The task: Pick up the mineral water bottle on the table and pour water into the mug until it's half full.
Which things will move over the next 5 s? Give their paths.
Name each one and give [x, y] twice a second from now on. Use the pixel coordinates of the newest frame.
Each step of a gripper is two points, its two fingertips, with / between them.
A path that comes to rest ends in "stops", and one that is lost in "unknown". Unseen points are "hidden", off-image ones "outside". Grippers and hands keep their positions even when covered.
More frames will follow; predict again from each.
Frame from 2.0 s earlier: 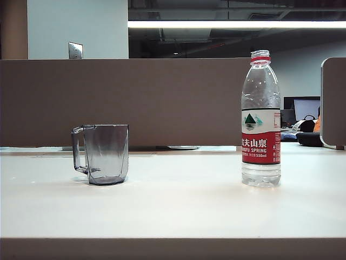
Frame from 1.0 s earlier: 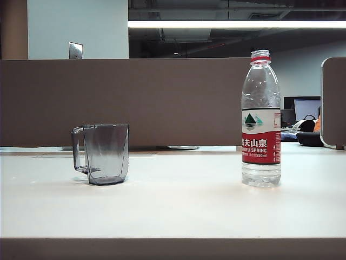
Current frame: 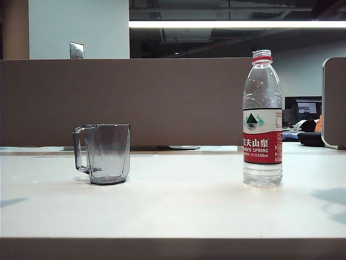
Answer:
clear water bottle with red label: [261, 120] [261, 120] [261, 120] [261, 120] [261, 120] [262, 120] [264, 112] [263, 86] [224, 77] [190, 85] [176, 108]
robot's right gripper: [317, 18]/[318, 18] [297, 83]/[338, 88] [278, 126]/[316, 128] [259, 135]/[295, 141] [245, 127]/[278, 132] [244, 136]/[278, 141] [249, 135]/[274, 139] [251, 103]/[277, 110] [208, 67]/[232, 65] [188, 112]/[203, 94] [189, 128]/[196, 105]

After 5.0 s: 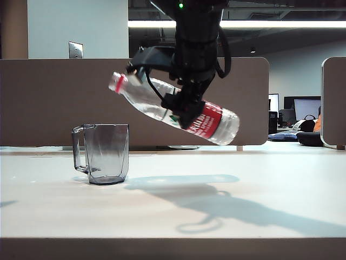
clear water bottle with red label: [175, 107] [182, 109] [179, 106] [182, 106] [186, 106] [186, 106] [187, 106] [187, 105] [185, 101] stops
robot's right gripper: [186, 127]/[194, 105] [199, 126]/[200, 101] [191, 120]/[194, 96] [197, 120]/[199, 99] [201, 120]/[201, 99] [202, 120]/[202, 98] [204, 120]/[202, 98] [205, 119]/[203, 97] [202, 116]/[201, 93] stops

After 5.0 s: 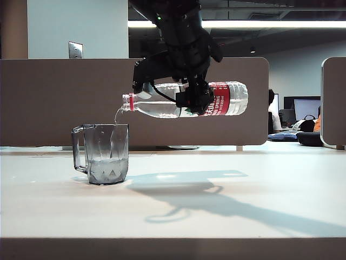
clear water bottle with red label: [186, 100] [182, 93] [175, 91] [181, 64] [182, 59] [200, 25] [230, 53] [228, 111] [224, 120] stops
robot's right gripper: [203, 113]/[201, 91] [199, 107]/[199, 84] [181, 109]/[195, 89] [173, 79]/[196, 73] [177, 74]/[198, 71] [197, 44]/[218, 42] [220, 73]/[243, 74] [218, 127]/[239, 130] [207, 136]/[239, 140] [209, 138]/[249, 143] [216, 109]/[257, 116]

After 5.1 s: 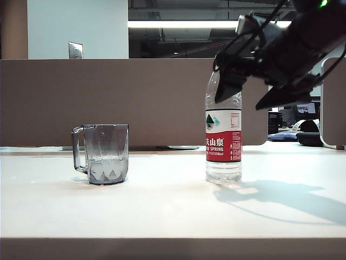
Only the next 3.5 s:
robot's right gripper: [218, 103]/[260, 110] [270, 16]/[290, 27] outside outside outside outside outside outside

